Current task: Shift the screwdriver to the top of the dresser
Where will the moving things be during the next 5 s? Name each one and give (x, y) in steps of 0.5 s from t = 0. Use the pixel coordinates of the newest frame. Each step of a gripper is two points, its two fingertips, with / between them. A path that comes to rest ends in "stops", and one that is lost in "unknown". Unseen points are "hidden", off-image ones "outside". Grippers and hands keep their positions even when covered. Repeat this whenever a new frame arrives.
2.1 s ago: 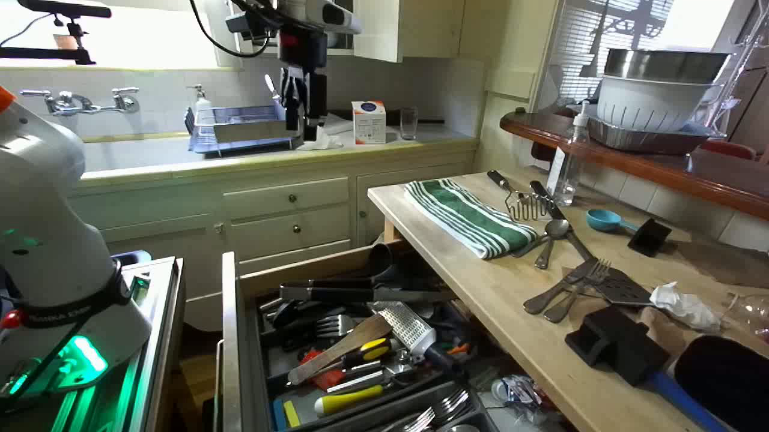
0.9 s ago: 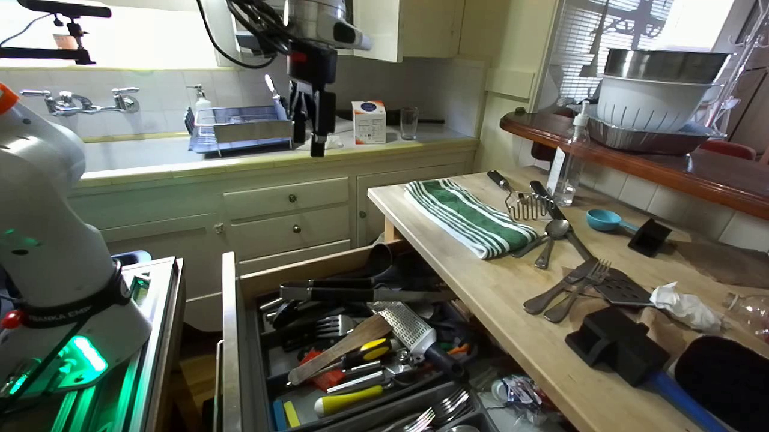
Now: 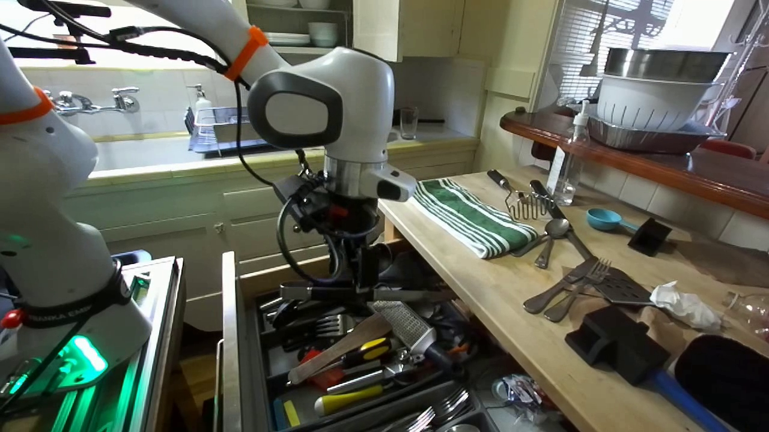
yellow and black screwdriver: (352, 358) (352, 358) (352, 358) (352, 358) (352, 358) (352, 358) (352, 358) (349, 359) (345, 362) (343, 348) (370, 277)
gripper: (357, 301)/(336, 273) (358, 317)/(336, 286) (369, 344)/(348, 307) (386, 354)/(365, 317) (388, 364)/(368, 326) (390, 354)/(377, 330) (387, 350)/(374, 328) (383, 356)/(371, 334) (381, 354)/(374, 341) (381, 344)/(375, 332) (416, 267)/(407, 257)

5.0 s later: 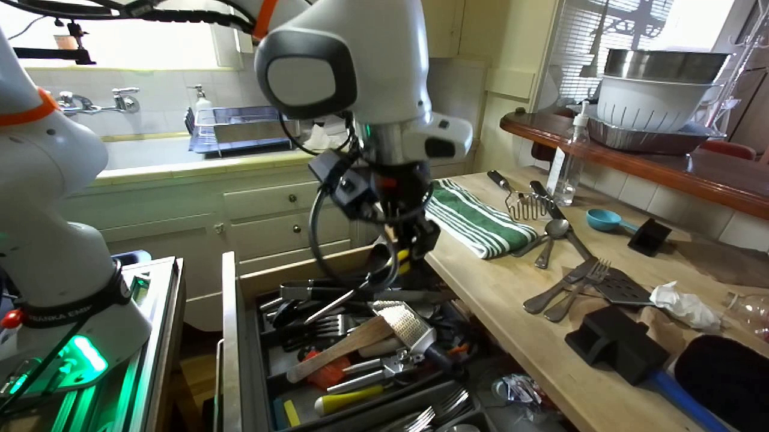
yellow and black screwdriver: (370, 277) (404, 245) (437, 213) (471, 182) (497, 167) (502, 170) (495, 176) (491, 179) (490, 185) (492, 192) (494, 192)
gripper: (416, 267)/(407, 257) (456, 182)/(442, 179) (463, 180)/(448, 179) (484, 165)/(469, 166) (496, 147)/(483, 151) (490, 153)/(481, 158) (482, 158)/(473, 162) (476, 164)/(468, 169) (473, 169)/(465, 174) (484, 155)/(465, 166) (511, 117)/(478, 129)

